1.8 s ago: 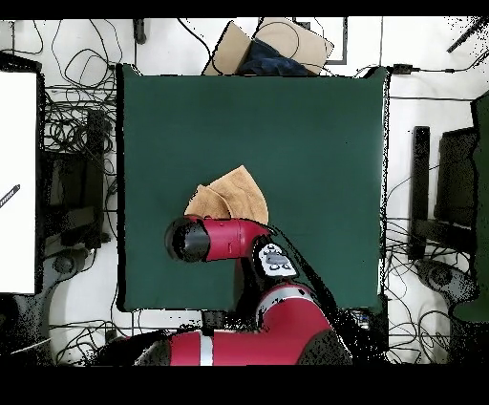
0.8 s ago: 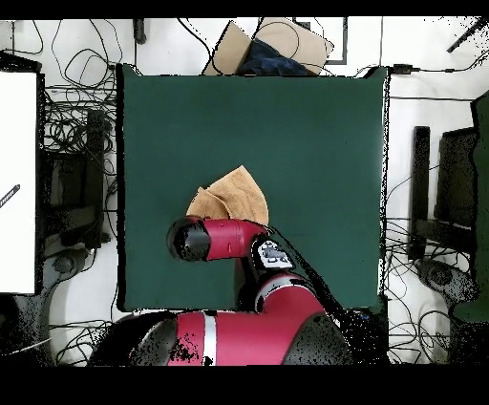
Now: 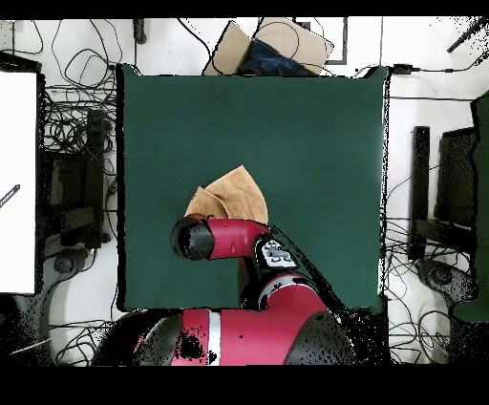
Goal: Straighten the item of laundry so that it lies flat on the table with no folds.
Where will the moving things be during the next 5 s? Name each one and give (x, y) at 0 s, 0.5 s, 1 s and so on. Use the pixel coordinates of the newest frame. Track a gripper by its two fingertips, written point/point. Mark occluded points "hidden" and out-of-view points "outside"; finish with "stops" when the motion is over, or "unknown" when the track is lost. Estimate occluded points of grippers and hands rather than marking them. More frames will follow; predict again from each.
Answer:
tan towel: (228, 207) (228, 207) (228, 207) (228, 207) (228, 207) (228, 207) (228, 208) (227, 210) (225, 212) (223, 212) (218, 215)
gripper: (198, 221)/(198, 221) (196, 221)/(198, 221) (187, 221)/(200, 218) (187, 221)/(200, 218) (199, 218)/(199, 218) (199, 218)/(199, 218) (198, 221)/(198, 221) (197, 224)/(197, 224) (193, 228)/(193, 228) (192, 223)/(192, 223) (189, 225)/(189, 225)

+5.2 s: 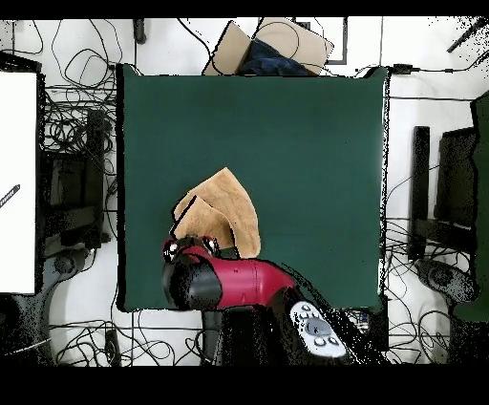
tan towel: (216, 217) (206, 222) (200, 225) (199, 229) stops
gripper: (188, 234)/(188, 234) (192, 245)/(192, 245) (186, 243)/(193, 244) (179, 243)/(198, 244) (176, 247)/(194, 247) (179, 238)/(197, 236) (194, 218)/(212, 216) (207, 206)/(224, 204) (215, 200)/(232, 199) (221, 198)/(237, 197) (222, 194)/(238, 192)

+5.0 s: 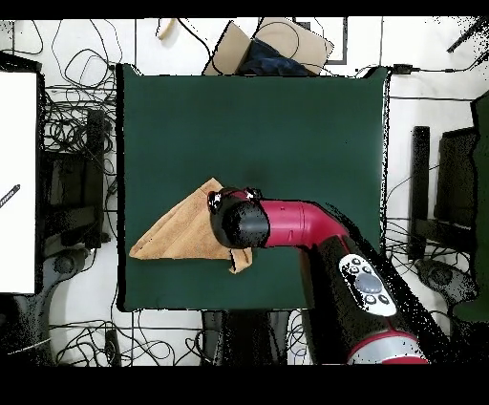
gripper: (223, 193)/(238, 192) (225, 190)/(240, 188) (227, 180)/(242, 178) (220, 184)/(234, 182) (214, 191)/(228, 189) (217, 195)/(231, 193) (226, 192)/(240, 190) (228, 195)/(242, 193) (225, 202)/(238, 200) (222, 206)/(235, 204) (220, 207)/(233, 205)

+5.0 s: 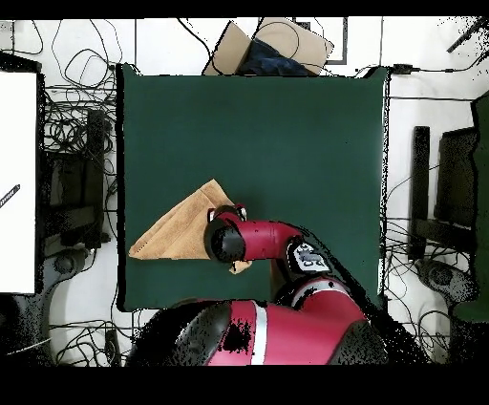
tan towel: (199, 229) (199, 229) (199, 229) (199, 229) (201, 229) (221, 229) (246, 222) (253, 211) (248, 201) (233, 183) (228, 182)
gripper: (220, 207)/(234, 205) (220, 205)/(234, 203) (220, 205)/(234, 203) (227, 204)/(227, 204) (227, 204)/(227, 204) (241, 219)/(241, 219) (267, 227)/(268, 227) (281, 211)/(282, 211) (271, 197)/(271, 197) (255, 188)/(255, 188) (231, 182)/(231, 182)

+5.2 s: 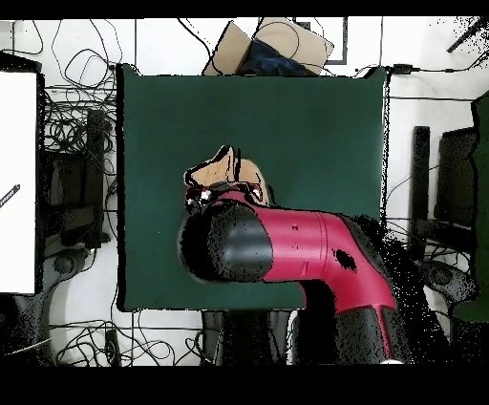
tan towel: (228, 185) (228, 197) (215, 221) (204, 237) (201, 248) (198, 288) (198, 260) (220, 218) (222, 215) (218, 218) (203, 253)
gripper: (229, 184)/(229, 184) (221, 198)/(221, 198) (195, 225)/(195, 225) (173, 250)/(173, 250) (183, 260)/(183, 260) (190, 294)/(190, 294) (190, 289)/(190, 289) (218, 232)/(218, 232) (213, 240)/(213, 240) (208, 246)/(208, 246) (174, 279)/(174, 279)

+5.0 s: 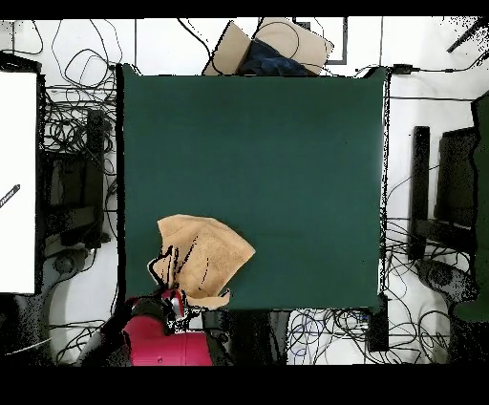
tan towel: (201, 257) (187, 271) (180, 281) (188, 271) (204, 244) (204, 244) (205, 242) (207, 240) (210, 232) (214, 222) (217, 215)
gripper: (169, 283)/(169, 283) (156, 300)/(156, 300) (147, 310)/(147, 310) (165, 298)/(165, 298) (203, 272)/(203, 272) (215, 270)/(215, 270) (221, 256)/(221, 256) (221, 242)/(221, 242) (225, 220)/(225, 220) (231, 195)/(231, 195) (238, 184)/(239, 184)

